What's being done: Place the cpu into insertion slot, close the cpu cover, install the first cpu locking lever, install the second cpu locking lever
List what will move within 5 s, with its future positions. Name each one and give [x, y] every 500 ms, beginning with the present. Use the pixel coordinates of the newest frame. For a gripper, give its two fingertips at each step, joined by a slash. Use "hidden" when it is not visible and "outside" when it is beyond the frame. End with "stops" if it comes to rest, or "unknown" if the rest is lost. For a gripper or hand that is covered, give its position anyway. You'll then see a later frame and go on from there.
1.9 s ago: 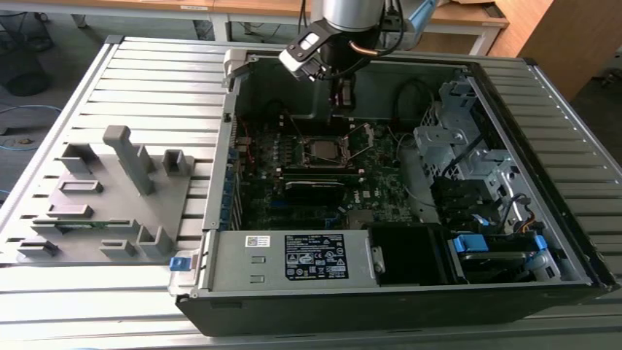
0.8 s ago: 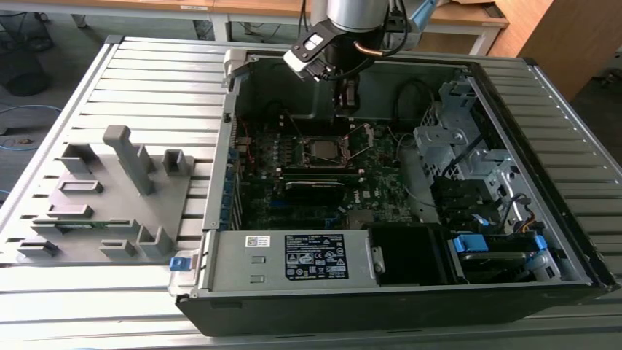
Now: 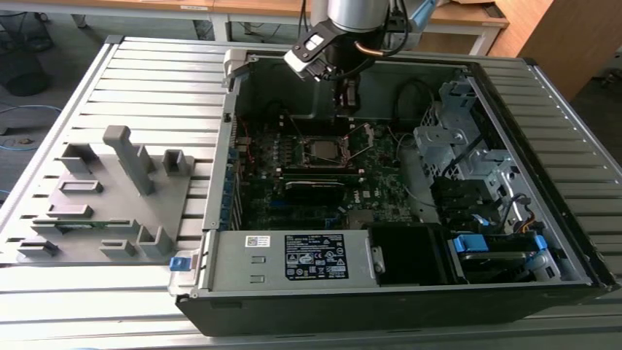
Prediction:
gripper: [341, 125]/[341, 125] [344, 125]/[344, 125] [349, 125]/[349, 125] [354, 125]/[354, 125] [360, 125]/[360, 125] [365, 125]/[365, 125] [370, 125]/[370, 125] [376, 125]/[375, 125] [381, 125]/[381, 125] stops

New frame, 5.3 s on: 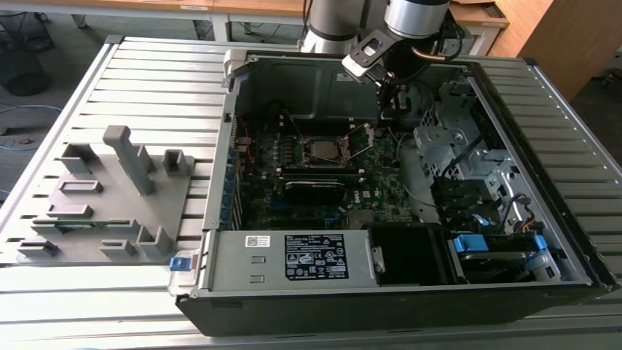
metal cpu socket cover: [358, 141] [358, 141] [358, 141] [358, 141] [358, 141] [358, 141] [356, 140] [355, 140] [354, 139] [351, 140] [343, 142]
gripper: [383, 125]/[383, 125] [383, 125]/[383, 125] [382, 127]/[382, 127] [382, 128]/[382, 127] [384, 128]/[384, 128] [383, 132]/[383, 132] [382, 134]/[382, 133] [382, 134]/[382, 134] [377, 134]/[377, 134] [370, 135]/[370, 135] [362, 136]/[362, 136]

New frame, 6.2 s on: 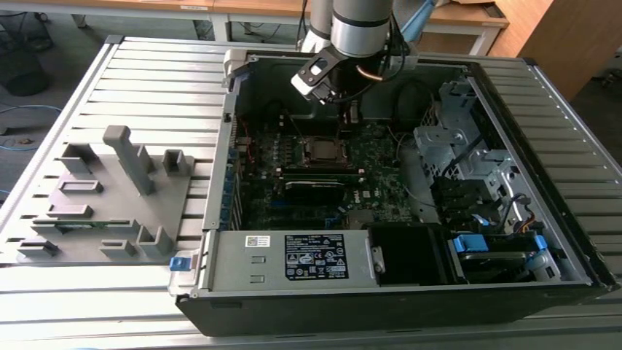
gripper: [346, 138]/[346, 138] [343, 138]/[343, 138] [342, 139]/[342, 139] [340, 139]/[340, 139] [335, 140]/[335, 140] stops

